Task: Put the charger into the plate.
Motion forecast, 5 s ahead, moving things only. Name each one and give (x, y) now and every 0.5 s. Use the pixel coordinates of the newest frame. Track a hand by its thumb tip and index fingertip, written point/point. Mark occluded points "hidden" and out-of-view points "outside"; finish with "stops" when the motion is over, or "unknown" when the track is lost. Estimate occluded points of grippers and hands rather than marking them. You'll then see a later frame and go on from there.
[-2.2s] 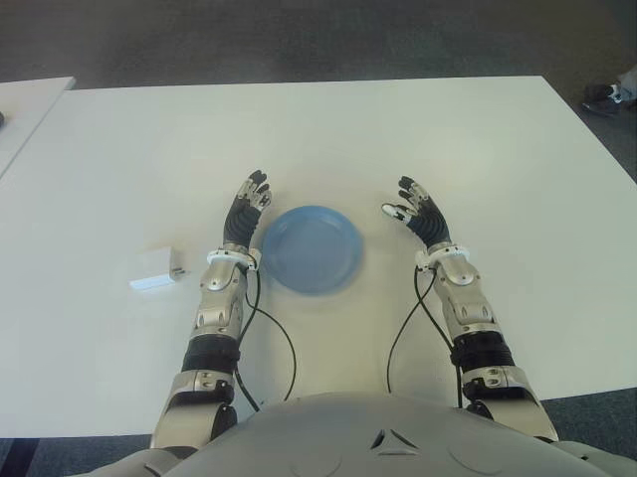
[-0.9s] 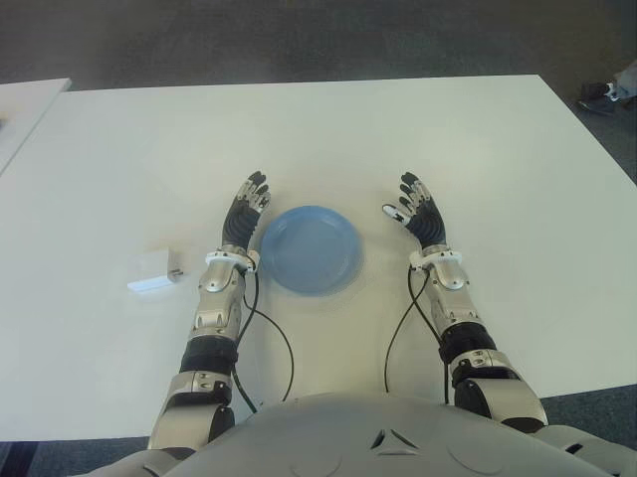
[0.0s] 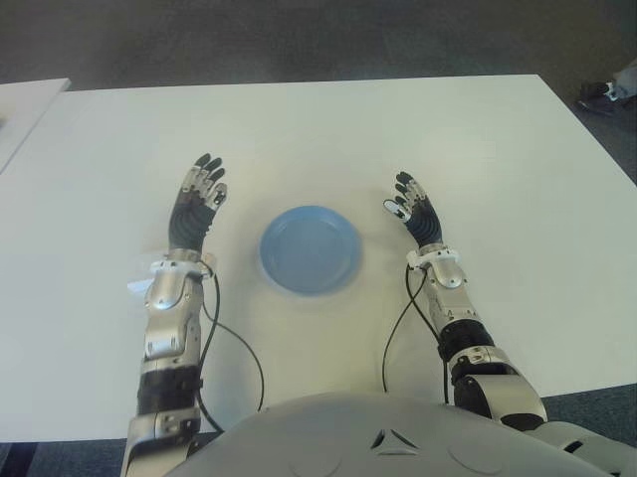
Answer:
left robot hand: (222, 186)/(208, 154) (196, 202)/(164, 149) (187, 238)/(155, 172) (176, 239)/(147, 173) (180, 257)/(160, 193) (195, 276)/(183, 219) (209, 291)/(204, 240) (203, 291)/(198, 241) (198, 290)/(193, 243) (188, 288)/(181, 243) (171, 282)/(160, 238)

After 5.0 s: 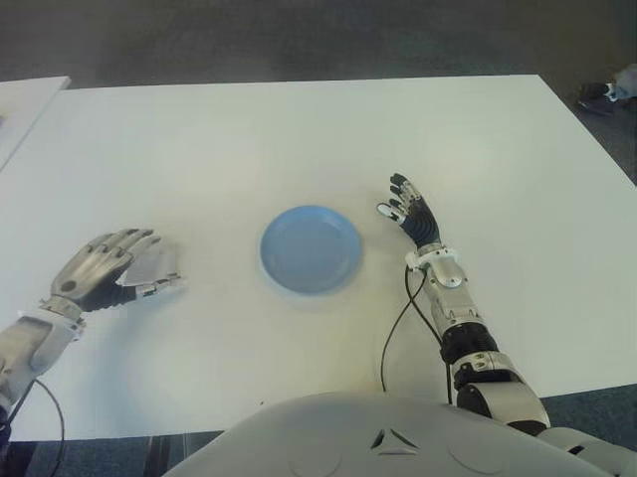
left robot hand: (171, 282)/(160, 238) (174, 285)/(165, 238) (180, 285)/(169, 238) (184, 288)/(173, 242) (184, 290)/(174, 245) (177, 283)/(166, 238) (155, 271)/(141, 225) (142, 265)/(126, 218) (136, 263)/(119, 214) (139, 262)/(121, 212) (152, 268)/(138, 218)

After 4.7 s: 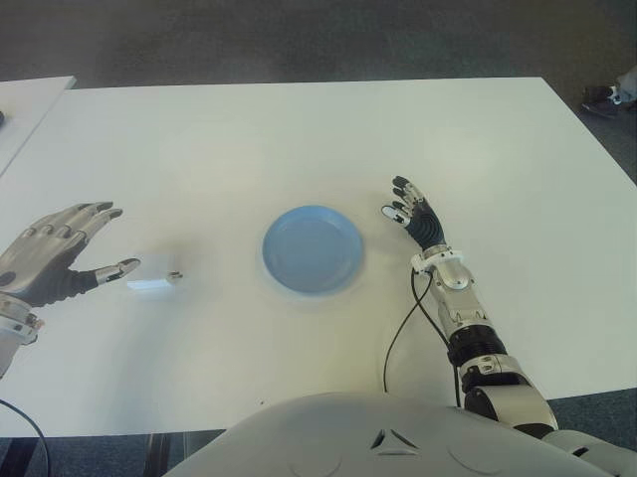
left robot hand: (140, 261)/(122, 212) (160, 272)/(149, 222) (187, 286)/(182, 236) (197, 288)/(193, 241) (201, 290)/(197, 243) (196, 290)/(192, 247) (195, 291)/(189, 248) (167, 276)/(157, 234) (135, 269)/(124, 223) (114, 278)/(107, 226) (111, 292)/(107, 242)

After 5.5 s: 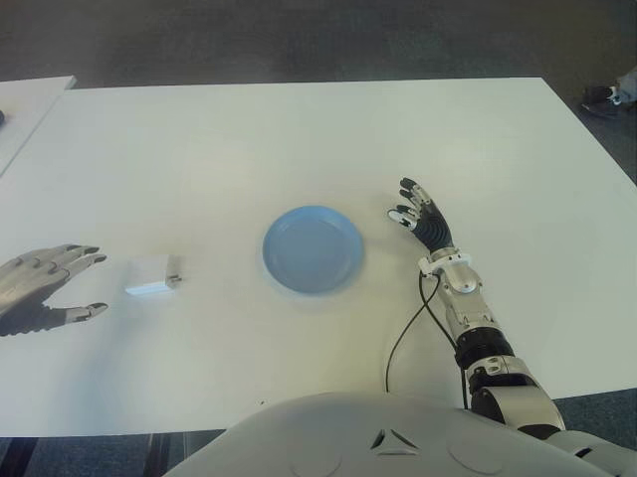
left robot hand: (108, 306)/(107, 257) (115, 307)/(114, 258) (119, 309)/(119, 262) (122, 305)/(123, 260) (123, 304)/(128, 258) (126, 303)/(130, 250) (128, 303)/(133, 244) (129, 302)/(135, 241) (127, 299)/(134, 240) (127, 299)/(137, 244) (126, 299)/(138, 248)

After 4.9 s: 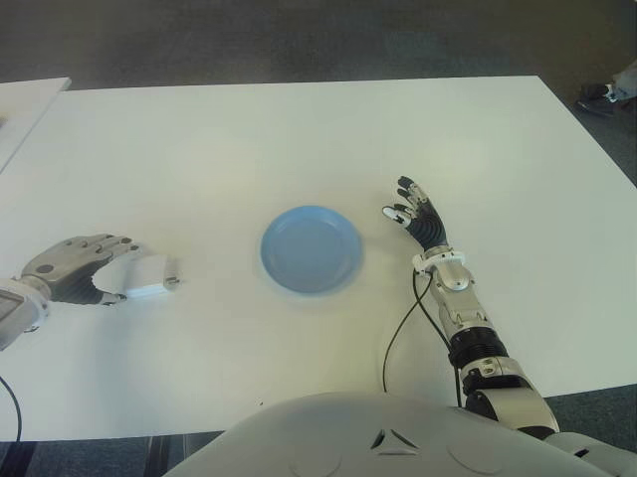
left robot hand: (126, 298)/(138, 247) (125, 303)/(138, 252) (124, 307)/(138, 256) (126, 307)/(143, 257) (127, 306)/(146, 255) (130, 303)/(138, 243) (133, 300)/(139, 240) (134, 299)/(139, 238) (117, 296)/(121, 237) (103, 284)/(104, 233) (133, 268)/(133, 221)

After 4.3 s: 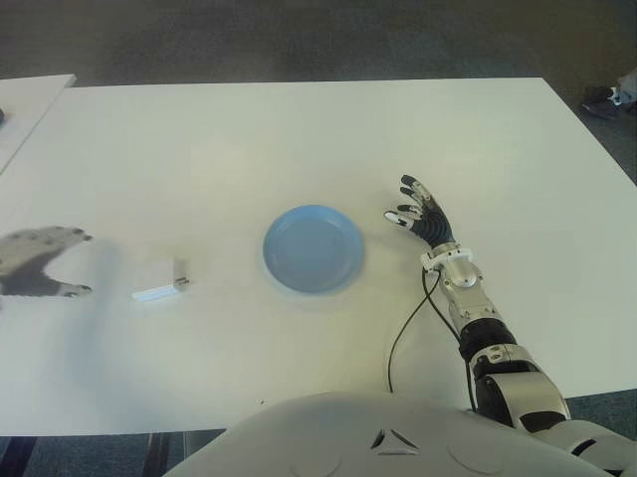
left robot hand: (92, 290)/(93, 237) (121, 274)/(121, 226) (147, 262)/(147, 217) (156, 265)/(159, 221) (167, 268)/(168, 230) (178, 261)/(180, 220) (196, 251)/(197, 213) (203, 242)/(204, 204) (205, 248)/(206, 209) (208, 254)/(207, 220) (205, 275)/(203, 235)
right robot hand: (384, 214)/(402, 176) (384, 214)/(402, 176) (384, 214)/(402, 176) (383, 215)/(401, 177) (382, 215)/(400, 177) (385, 218)/(403, 180) (398, 221)/(416, 183) (402, 221)/(425, 183) (406, 226)/(431, 187) (408, 234)/(436, 192) (410, 239)/(439, 197)

